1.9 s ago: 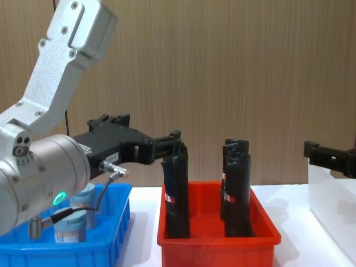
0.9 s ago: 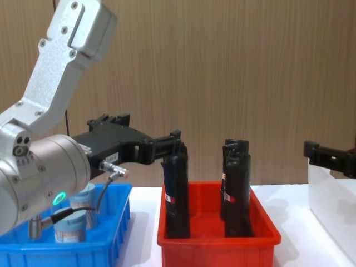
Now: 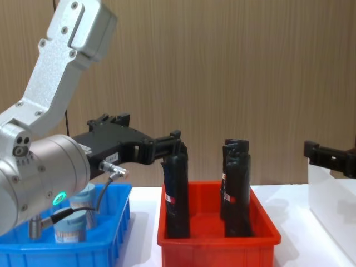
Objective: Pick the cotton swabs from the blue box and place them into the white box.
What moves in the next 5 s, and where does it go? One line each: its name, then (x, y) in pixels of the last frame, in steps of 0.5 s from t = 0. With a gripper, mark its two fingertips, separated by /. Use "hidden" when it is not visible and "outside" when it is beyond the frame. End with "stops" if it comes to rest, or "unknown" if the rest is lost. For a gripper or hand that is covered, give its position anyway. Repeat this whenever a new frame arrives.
clear swab jar with blue lid: (70, 230) (70, 230) (70, 230) (70, 230) (70, 230) (70, 230) (70, 230) (58, 230) (53, 203) (66, 155) (98, 129)
clear swab jar with blue lid: (82, 206) (82, 206) (82, 206) (82, 206) (82, 206) (82, 206) (81, 207) (70, 207) (66, 206) stops
blue plastic box: (63, 228) (63, 228) (63, 228) (63, 228) (63, 228) (63, 228) (62, 228) (55, 229) stops
left gripper: (176, 136)/(126, 120) (154, 142)/(102, 128) (120, 159)/(68, 152) (110, 175)/(61, 170) (101, 192)/(53, 188) (93, 207)/(47, 204) (87, 212)/(50, 210) (75, 215)/(49, 212) (72, 183)/(46, 180) (84, 139)/(58, 133) (111, 110)/(84, 105)

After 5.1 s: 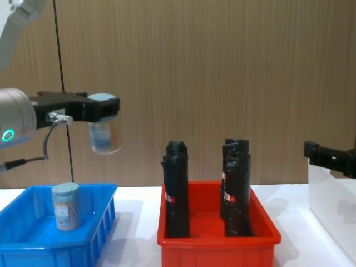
clear swab jar with blue lid: (104, 123) (139, 106) (172, 92) (202, 79) (223, 71) (233, 70) (236, 70) stops
left gripper: (116, 105)/(89, 100) (149, 85)/(119, 81) (178, 66)/(152, 65) (204, 49)/(181, 54) (224, 38)/(202, 46) (234, 37)/(212, 45) (237, 36)/(215, 45) stops
right gripper: (308, 149)/(355, 139) (308, 149)/(355, 139) (308, 149)/(355, 139) (308, 149)/(355, 139) (308, 149)/(355, 139) (307, 148)/(355, 138) (301, 143)/(351, 130) (282, 127)/(330, 104) (258, 108)/(304, 81) (242, 107)/(287, 78) (235, 112)/(278, 85)

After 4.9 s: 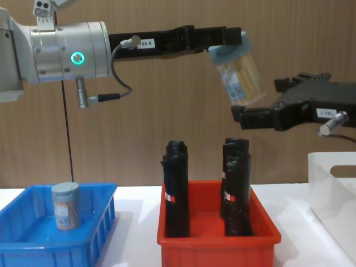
clear swab jar with blue lid: (237, 70) (237, 70) (237, 70) (237, 70) (236, 70) (236, 70) (236, 70) (234, 70) (235, 68) (262, 84) (289, 99)
right gripper: (235, 113)/(278, 85) (236, 109)/(277, 83) (236, 106)/(276, 81) (225, 107)/(266, 85) (220, 102)/(263, 81) (218, 98)/(261, 77) (218, 94)/(257, 75) (221, 92)/(246, 80) (222, 90)/(246, 78) (249, 104)/(274, 93) (276, 118)/(302, 108)

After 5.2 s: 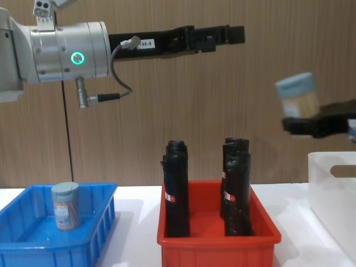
clear swab jar with blue lid: (299, 105) (352, 118) hidden hidden hidden hidden hidden hidden hidden hidden hidden
left gripper: (241, 34)/(211, 45) (241, 34)/(211, 45) (241, 34)/(211, 45) (241, 35)/(211, 45) (240, 42)/(209, 50) (232, 73)/(198, 74) (220, 104)/(181, 97) (206, 121)/(165, 109) (193, 131)/(148, 116) (182, 135)/(133, 119) (176, 136)/(126, 120)
right gripper: (286, 124)/(313, 114) (338, 136)/(355, 126) outside outside outside outside (335, 162)/(355, 154) (314, 152)/(355, 143) (308, 149)/(355, 139) stops

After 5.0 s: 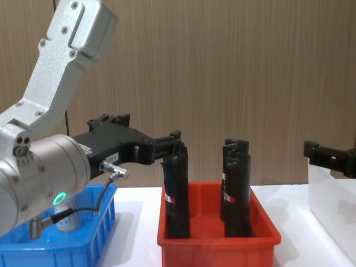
black garbage bag roll: (238, 199) (238, 199) (238, 199) (238, 199) (238, 199) (238, 199) (238, 199) (238, 199) (236, 199) (235, 184) (238, 141)
right gripper: (308, 149)/(355, 139) (302, 150)/(351, 140) (284, 150)/(330, 139) (260, 153)/(303, 142) (236, 157)/(278, 148) (227, 159)/(262, 152) (223, 159)/(256, 153) (218, 161)/(250, 156) (218, 164)/(241, 158) (220, 148)/(242, 143) (226, 102)/(248, 98)

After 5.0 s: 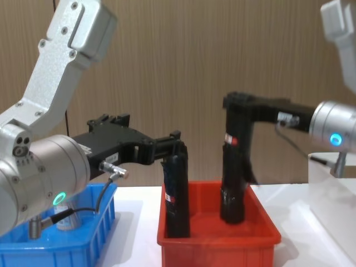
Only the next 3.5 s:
black garbage bag roll: (238, 141) (274, 95) (329, 76) hidden hidden hidden (348, 179) (348, 179)
right gripper: (226, 102)/(248, 98) (261, 54)/(284, 50) (315, 36)/(339, 31) (355, 61)/(355, 56) outside outside outside outside

